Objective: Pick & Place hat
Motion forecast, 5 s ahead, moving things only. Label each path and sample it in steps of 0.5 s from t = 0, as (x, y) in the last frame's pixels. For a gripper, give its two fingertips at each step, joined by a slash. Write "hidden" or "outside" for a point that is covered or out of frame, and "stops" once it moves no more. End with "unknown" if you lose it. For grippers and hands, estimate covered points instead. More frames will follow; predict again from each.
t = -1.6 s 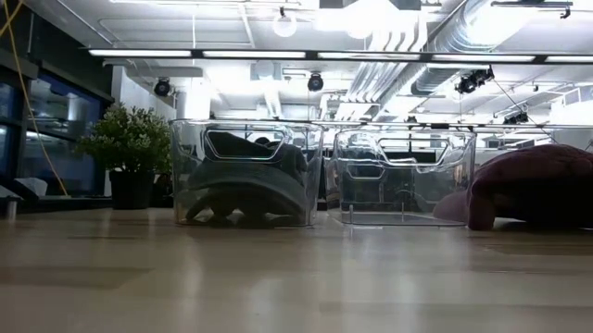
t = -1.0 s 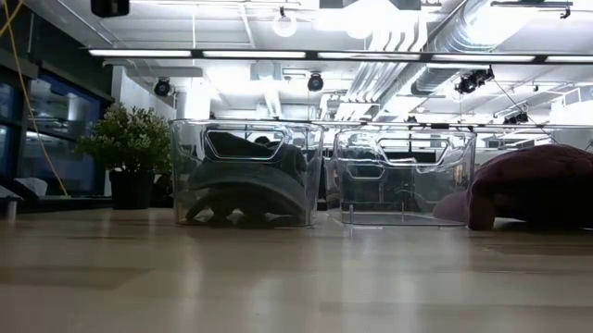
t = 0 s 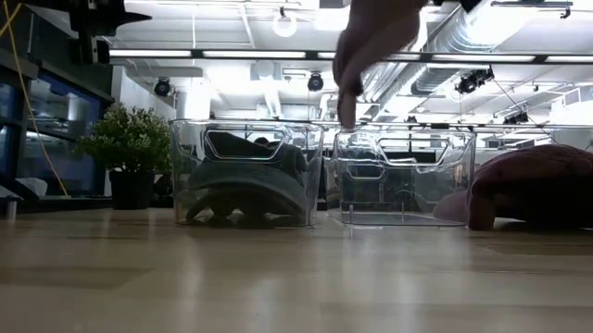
maroon baseball cap: (374, 35) (376, 70) (377, 105) (378, 136) (380, 159) (383, 172) (384, 173) stops
robot's right gripper: outside (370, 22)/(370, 22) (372, 49)/(372, 49) (369, 77)/(369, 77) (378, 122)/(378, 122) (387, 139)/(387, 139) (393, 144)/(393, 144) (393, 140)/(390, 145) (387, 137)/(379, 140) (384, 142)/(378, 142) (365, 85)/(360, 86)

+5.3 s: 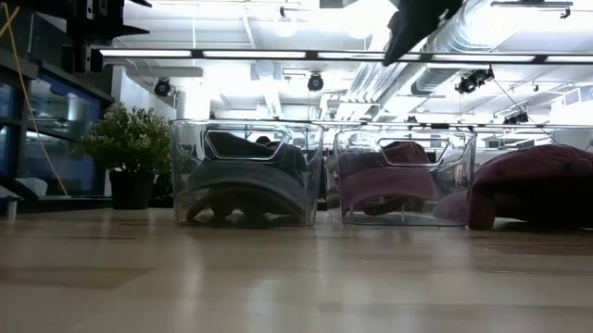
maroon baseball cap: (528, 188) (528, 188) (528, 188) (528, 188) (528, 188) (528, 190) (528, 194) (527, 189) (526, 127) (513, 89) (504, 87)
robot's left gripper: (148, 30)/(150, 7) (141, 28)/(142, 4) (129, 18)/outside (119, 10)/outside (110, 4)/outside (101, 0)/outside (100, 4)/outside (100, 5)/outside (100, 5)/outside (101, 5)/outside (111, 12)/outside
robot's right gripper: (390, 62)/(384, 65) (501, 44)/(482, 58) (581, 50)/(586, 61) (539, 101)/(562, 103) (526, 128)/(568, 124) (514, 174)/(559, 175) (531, 181)/(545, 182) (531, 172)/(532, 172) (531, 102)/(531, 102) (517, 67)/(517, 67) (509, 69)/(509, 69)

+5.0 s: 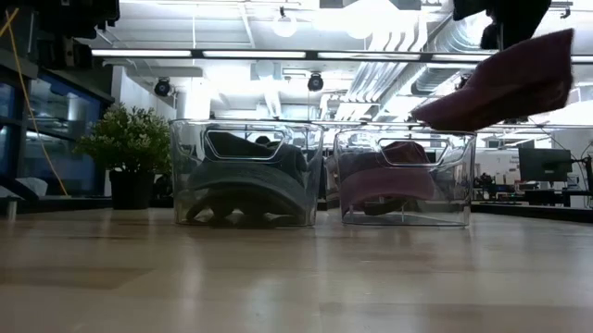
maroon baseball cap: (504, 87) (480, 105) (435, 105) (399, 63) (383, 57) (383, 93) (380, 130) (377, 143) (377, 145) (379, 150) (381, 156)
robot's left gripper: (111, 12)/outside (125, 21)/outside (129, 25)/(132, 0) stops
robot's right gripper: (509, 69)/(509, 69) (467, 88)/(467, 88) (427, 85)/(427, 85) (396, 43)/(396, 43) (386, 34)/(386, 34) (384, 78)/(384, 78) (382, 105)/(382, 105) (378, 112)/(378, 112) (375, 112)/(375, 112) (377, 127)/(377, 127) (376, 133)/(376, 133)

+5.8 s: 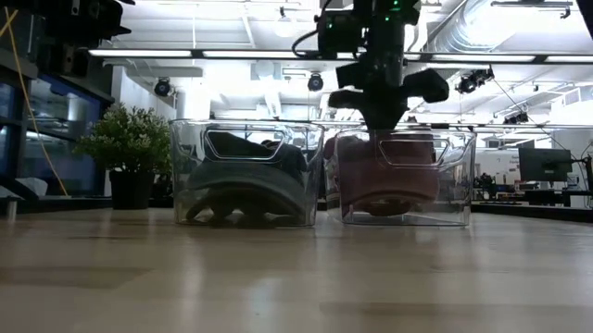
robot's right gripper: (380, 150)/(380, 150) (379, 166)/(379, 166) (372, 170)/(371, 170) (376, 178)/(374, 178) (380, 176)/(368, 177) (368, 141)/(351, 136) (393, 99)/(393, 105) (417, 94)/(418, 95) (424, 134)/(424, 134) (435, 153)/(435, 153) (417, 158)/(417, 158)

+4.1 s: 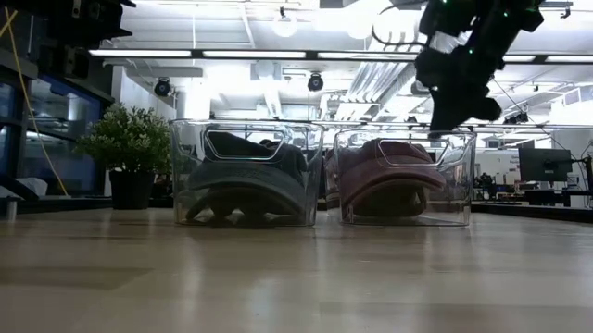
robot's left gripper: (129, 32)/(133, 8) (129, 32)/(133, 9) (129, 32)/(133, 9) (128, 32)/(132, 8) (128, 32)/(132, 8) (134, 36)/(138, 13) (142, 26)/(143, 2) outside (139, 15)/outside (151, 57)/(147, 36) (148, 83)/(147, 62)
robot's right gripper: (429, 140)/(429, 140) (434, 153)/(434, 153) (414, 161)/(414, 161) (412, 171)/(412, 171) (414, 153)/(414, 153) (411, 74)/(411, 74) (443, 4)/(443, 4) (455, 16)/(455, 16) (453, 8)/(453, 8) stops

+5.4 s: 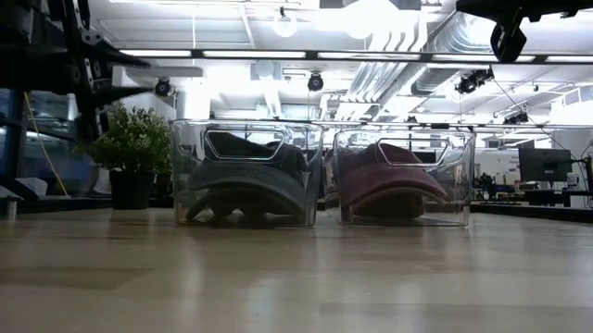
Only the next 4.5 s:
robot's left gripper: (152, 91)/(150, 71) (152, 97)/(151, 76) (154, 98)/(151, 79) (155, 113)/(152, 98) stops
robot's right gripper: (455, 5)/(455, 5) (447, 44)/(447, 44) (444, 113)/(444, 113) (449, 141)/(449, 141) stops

